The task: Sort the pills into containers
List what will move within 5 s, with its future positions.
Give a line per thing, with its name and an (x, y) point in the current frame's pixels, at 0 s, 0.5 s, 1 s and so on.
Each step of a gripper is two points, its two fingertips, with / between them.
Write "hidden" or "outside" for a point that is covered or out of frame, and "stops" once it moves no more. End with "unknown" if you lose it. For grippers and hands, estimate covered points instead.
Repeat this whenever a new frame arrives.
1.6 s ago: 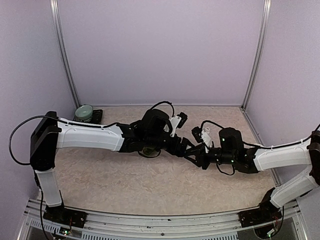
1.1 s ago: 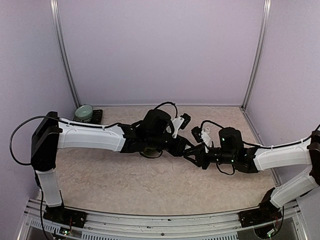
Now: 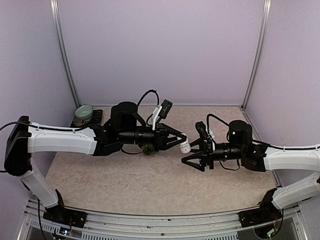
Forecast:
white pill bottle: (184, 145) (184, 149) (183, 150) (183, 147) (182, 145) (182, 145) (182, 145) (181, 145) (185, 137) (188, 134) (189, 134)
small white bottle cap: (182, 137) (182, 141) (181, 142) (181, 139) (180, 137) (180, 138) (180, 139) (178, 139) (183, 131) (185, 128) (186, 128)
robot's left gripper: (183, 136)/(185, 139) (185, 143)/(185, 147) (183, 140)/(183, 144) (183, 139)/(183, 143) (181, 133)/(183, 136) (166, 121)/(178, 127) (178, 129)/(186, 137) (187, 130)/(192, 140) (185, 128)/(191, 137) (182, 128)/(190, 136) (177, 125)/(185, 134)
robot's right gripper: (182, 161)/(184, 149) (186, 160)/(182, 148) (184, 160)/(180, 152) (182, 157)/(180, 152) (182, 149)/(182, 144) (185, 145)/(186, 140) (181, 152)/(181, 148) (180, 151)/(180, 147) (185, 144)/(186, 141) (187, 141)/(188, 138) (188, 143)/(188, 139)

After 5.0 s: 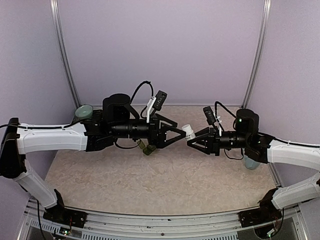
white pill bottle: (189, 134) (187, 138) (186, 140) (186, 140) (185, 141) (184, 142) (186, 141) (187, 141) (187, 141) (179, 139) (169, 136)
small white bottle cap: (186, 128) (184, 131) (183, 134) (183, 134) (181, 135) (181, 138) (191, 151) (189, 159) (180, 162) (176, 161) (175, 162)
robot's left gripper: (177, 125)/(185, 135) (187, 127)/(194, 137) (186, 134)/(190, 141) (181, 128)/(186, 137) (188, 126)/(192, 135) (191, 129)/(195, 139) (191, 126)/(195, 137) (175, 120)/(183, 128) (156, 124)/(170, 130) (138, 126)/(154, 127) (130, 132)/(146, 132)
robot's right gripper: (188, 143)/(189, 139) (185, 149)/(184, 145) (185, 150)/(184, 145) (185, 150)/(184, 146) (185, 151)/(184, 147) (184, 150)/(183, 145) (185, 147)/(186, 142) (185, 148)/(186, 143) (186, 149)/(186, 144) (178, 147)/(180, 142) (168, 141)/(170, 136)

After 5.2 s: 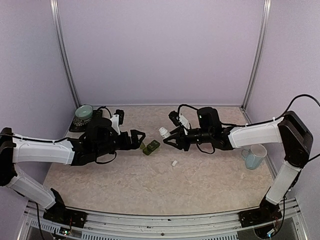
white pill bottle: (166, 134) (163, 139) (159, 143) (156, 146) (154, 148) (153, 148) (153, 149) (153, 149) (153, 149) hidden hidden
robot's left gripper: (128, 135)/(144, 135) (122, 134)/(139, 131) (114, 138)/(131, 134) (112, 139)/(128, 135) (112, 139)/(128, 134) (112, 139)/(127, 135) stops
robot's right gripper: (165, 141)/(167, 136) (162, 145)/(165, 141) (159, 149)/(162, 145) (158, 153)/(160, 148) (155, 154)/(158, 150) (155, 154)/(157, 150) (156, 157)/(158, 152) (156, 155)/(159, 150) stops

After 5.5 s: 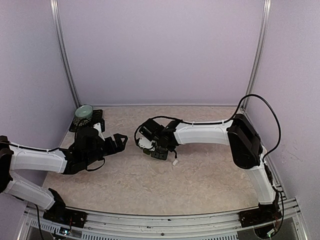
robot's right gripper: (158, 154)/(160, 148) (158, 154)/(159, 148) (159, 153)/(160, 146) (159, 152)/(160, 146) (158, 152)/(159, 146) (157, 155)/(158, 149) (158, 155)/(159, 149) (157, 154)/(159, 148) (158, 153)/(159, 147) (158, 149)/(161, 143) (158, 142)/(161, 137)

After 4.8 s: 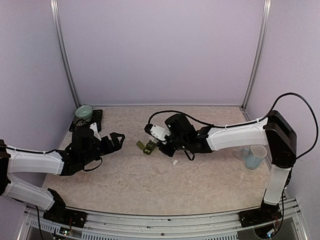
white pill bottle: (156, 140) (162, 131) (181, 122) (193, 125) (196, 135) (194, 138) (194, 139) (192, 140) (191, 140) (184, 143) (169, 153)
robot's left gripper: (109, 141)/(123, 136) (110, 142)/(125, 136) (117, 141)/(132, 138) (138, 134)/(152, 136) (172, 128)/(184, 136) (186, 128)/(196, 137) (190, 131)/(197, 137) (192, 133)/(195, 136) (191, 135)/(194, 138) (184, 135)/(188, 137) (166, 144)/(171, 146)
robot's right gripper: (157, 144)/(161, 138) (162, 137)/(166, 131) (177, 128)/(181, 122) (192, 131)/(196, 126) (192, 142)/(196, 137) (190, 145)/(193, 140) (189, 146)/(192, 141) (189, 146)/(192, 141) (185, 147)/(191, 138) (190, 155)/(200, 140) (186, 158)/(197, 146)

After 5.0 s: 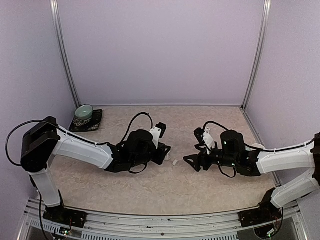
white pill bottle: (167, 154) (163, 158) (160, 162) stops
small white bottle cap: (175, 163) (175, 163) (175, 163) (175, 163) (175, 163) (175, 162) (174, 161) (167, 152) (164, 157) (164, 162) (163, 162)
robot's left gripper: (165, 146)/(169, 149) (159, 155)/(164, 157) (158, 157)/(163, 159) (157, 157)/(163, 160) (154, 158)/(165, 162) (144, 160)/(162, 168) (140, 160)/(157, 167) (132, 154)/(149, 157) (133, 156)/(151, 157) (137, 160)/(154, 161) (141, 160)/(158, 161)
robot's right gripper: (184, 158)/(196, 147) (178, 168)/(187, 158) (174, 165)/(181, 156) (173, 165)/(179, 157) (173, 166)/(179, 159) (174, 167)/(178, 161) (173, 165)/(176, 162) (166, 156)/(168, 152) (163, 160)/(164, 155) (165, 166)/(166, 161) (164, 166)/(165, 161)

